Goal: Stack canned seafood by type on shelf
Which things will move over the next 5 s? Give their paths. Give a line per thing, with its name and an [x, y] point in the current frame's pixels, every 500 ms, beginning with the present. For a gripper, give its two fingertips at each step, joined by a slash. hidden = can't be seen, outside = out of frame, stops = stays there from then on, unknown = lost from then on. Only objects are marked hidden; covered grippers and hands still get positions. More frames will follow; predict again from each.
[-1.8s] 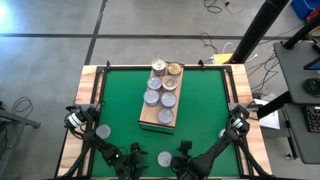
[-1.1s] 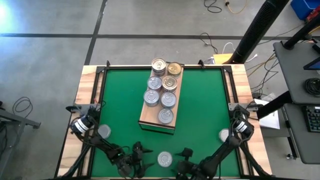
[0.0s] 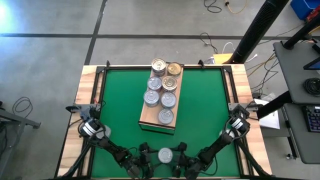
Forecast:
silver pull-tab can: [166, 156] [166, 155] [167, 138] [168, 121] [167, 114] [166, 114] stops
robot's left gripper: [161, 152]/[164, 163] [151, 167]/outside [150, 134]/[149, 148] [144, 124]/[143, 138] [155, 112]/[150, 125] [165, 107]/[163, 120] [169, 104]/[168, 116] [167, 102]/[166, 114] [167, 102]/[167, 114] [167, 104]/[166, 117] [167, 108]/[166, 120]
robot's right gripper: [163, 158]/[166, 146] [166, 164]/[169, 148] [163, 133]/[166, 119] [173, 125]/[173, 110] [168, 121]/[168, 108] [165, 121]/[167, 108] [167, 124]/[167, 110] [167, 123]/[168, 110] [167, 121]/[168, 108] [167, 123]/[167, 110] [166, 125]/[167, 110]

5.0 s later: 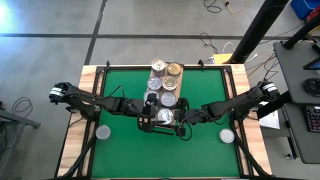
silver pull-tab can: [165, 116] [166, 116] [166, 116] [167, 116] [167, 116] [167, 116] [169, 114] [171, 111] [173, 107] [176, 105] [176, 105]
wooden shelf: [162, 98] [162, 98] [162, 98] [162, 98] [162, 98] [162, 98] [163, 97] [165, 95] [167, 92] stops
robot's left gripper: [167, 108]/[166, 120] [170, 116]/[169, 117] [169, 115]/[169, 115] [170, 116]/[170, 116] [169, 116]/[169, 116] [165, 118]/[165, 118] [131, 114]/[131, 114] [135, 121]/[135, 121] [148, 119]/[148, 119] [146, 128]/[146, 128] [142, 125]/[142, 125]
robot's right gripper: [166, 125]/[167, 110] [166, 125]/[167, 110] [167, 125]/[168, 111] [170, 125]/[171, 112] [177, 125]/[178, 112] [190, 121]/[194, 108] [191, 130]/[196, 118] [193, 138]/[197, 125] [205, 156]/[210, 144] [213, 162]/[219, 151] [220, 141]/[232, 134]

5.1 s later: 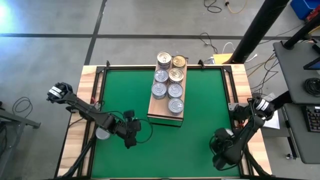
plain silver can: [226, 136] [215, 140] [188, 150] [175, 152] [167, 153] [159, 154] [162, 154] [166, 152] [167, 153] [169, 154] [171, 157]
robot's left gripper: [140, 127]/[140, 127] [135, 138]/[135, 138] [140, 143]/[140, 143] [150, 154]/[149, 160] [153, 151]/[152, 162] [157, 149]/[156, 161] [162, 149]/[162, 163] [164, 149]/[165, 162] [163, 150]/[164, 162] [163, 150]/[164, 163] [169, 152]/[170, 165]
robot's right gripper: [223, 139]/[234, 134] [227, 136]/[230, 135] [197, 149]/[197, 149] [196, 149]/[196, 149] [168, 160]/[168, 160] [163, 158]/[163, 158] [162, 157]/[162, 156] [166, 160]/[166, 160] [176, 162]/[176, 162] [178, 159]/[178, 159] [175, 158]/[175, 158]

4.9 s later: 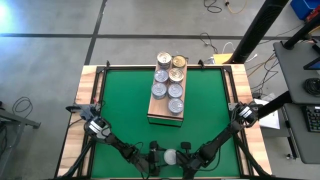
plain silver can: [171, 156] [172, 157] [171, 156] [162, 146] [152, 136] [145, 118] [145, 106] [150, 105] hidden hidden hidden
robot's left gripper: [168, 152]/[169, 166] [170, 150]/[173, 164] [171, 150]/[173, 165] [173, 149]/[175, 163] [156, 137]/[157, 152] [144, 109]/[145, 124] [142, 99]/[145, 113] [148, 100]/[151, 113] [152, 99]/[156, 113] [151, 100]/[155, 114] [152, 102]/[154, 117]
robot's right gripper: [175, 158]/[175, 158] [175, 158]/[175, 158] [175, 158]/[175, 158] [175, 158]/[175, 158] [173, 155]/[173, 155] [156, 140]/[156, 140] [148, 111]/[148, 111] [145, 105]/[145, 105] [150, 104]/[150, 104] [156, 106]/[156, 106] [150, 106]/[150, 105]

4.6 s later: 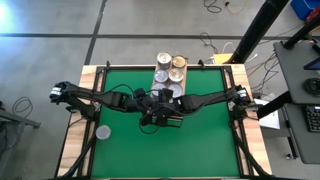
plain silver can: [103, 132] [103, 132] [103, 132] [103, 132] [103, 132] [103, 132] [103, 132] [103, 132] [104, 133] [124, 150] [153, 173]
robot's left gripper: [151, 100]/[155, 114] [152, 103]/[153, 117] [150, 101]/[151, 116] [149, 101]/[150, 116] [136, 103]/[136, 118] [123, 112]/[123, 126] [112, 118]/[115, 131] [107, 121]/[110, 134] [103, 126]/[103, 133] [120, 145]/[120, 146] [131, 159]/[130, 161]
robot's right gripper: [155, 106]/[155, 106] [148, 105]/[149, 105] [148, 105]/[148, 105] [149, 105]/[149, 105] [168, 103]/[168, 103] [177, 105]/[177, 104] [172, 106]/[172, 106] [167, 107]/[167, 107] [166, 122]/[166, 121] [165, 144]/[165, 143] [166, 158]/[166, 158]

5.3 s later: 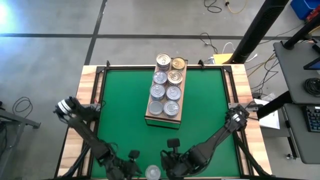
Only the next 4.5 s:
plain silver can: [153, 172] [155, 167] [156, 162] [157, 161] [158, 160] [158, 159] [159, 160] [158, 158] [151, 140] [145, 123]
robot's left gripper: [141, 175]/[141, 176] [154, 179]/outside [153, 167]/[153, 168] [147, 163]/[146, 173] [152, 157]/[151, 171] [158, 151]/[159, 165] [162, 153]/[163, 168] [162, 152]/[163, 167] [154, 140]/[155, 154] [145, 122]/[147, 138]
robot's right gripper: [166, 159]/[166, 159] [172, 173]/[172, 173] [176, 176]/[176, 176] [171, 167]/[171, 167] [169, 160]/[169, 160] [164, 156]/[164, 156] [164, 156]/[164, 156] [165, 155]/[165, 155] [165, 151]/[165, 151] [164, 143]/[164, 143]

